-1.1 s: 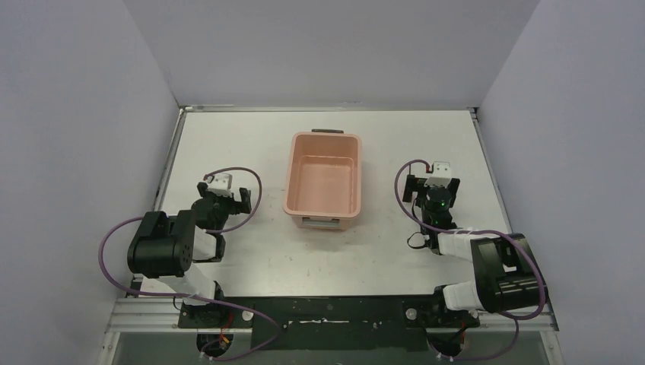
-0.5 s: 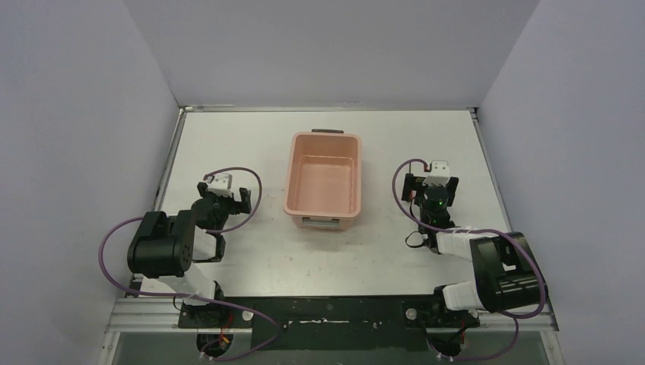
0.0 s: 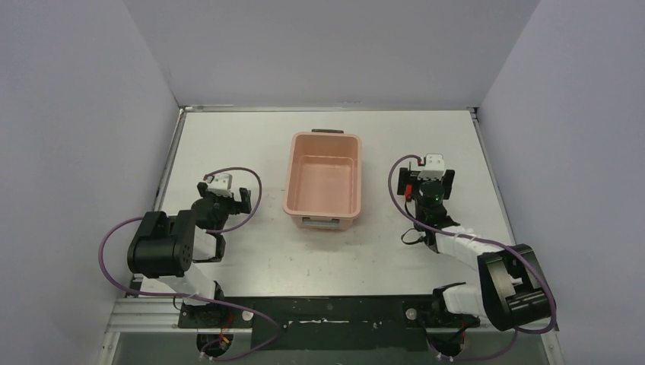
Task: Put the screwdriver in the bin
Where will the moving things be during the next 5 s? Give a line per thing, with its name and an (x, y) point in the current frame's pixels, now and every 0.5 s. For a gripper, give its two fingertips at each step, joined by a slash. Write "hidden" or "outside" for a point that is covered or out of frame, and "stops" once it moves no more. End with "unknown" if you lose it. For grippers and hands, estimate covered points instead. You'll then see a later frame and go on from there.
red-handled screwdriver: (409, 184) (409, 184) (409, 184) (409, 184) (409, 184) (409, 184) (409, 184) (409, 180) (415, 173) (430, 140) (418, 134)
right gripper: (400, 194)/(446, 198) (401, 170)/(449, 175) (407, 146)/(459, 152) (410, 143)/(463, 149) (407, 154)/(456, 159) (401, 170)/(443, 175) (395, 188)/(429, 192) (405, 189)/(413, 190) (410, 183)/(418, 184) (422, 160)/(432, 162) (411, 156)/(420, 158)

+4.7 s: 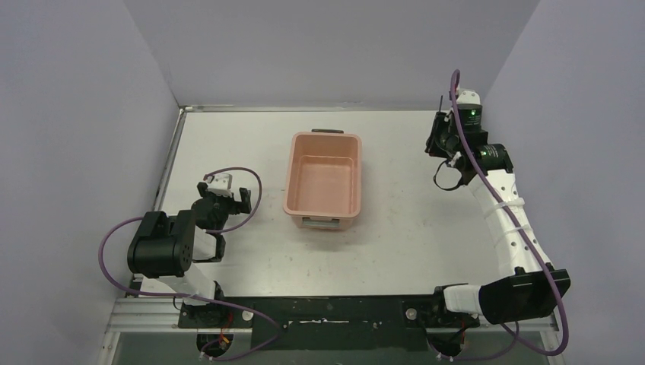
red-handled screwdriver: (437, 128) (400, 139) (352, 149) (333, 157) (327, 178) (328, 190) stops
right gripper: (428, 152)/(438, 154) (394, 160)/(403, 162) (349, 170)/(357, 171) (330, 176)/(339, 177) (324, 192)/(333, 192) (317, 202)/(342, 200) (310, 198)/(349, 197) (307, 182)/(352, 181) (324, 164)/(373, 164) (381, 149)/(432, 152) (423, 145)/(475, 151)

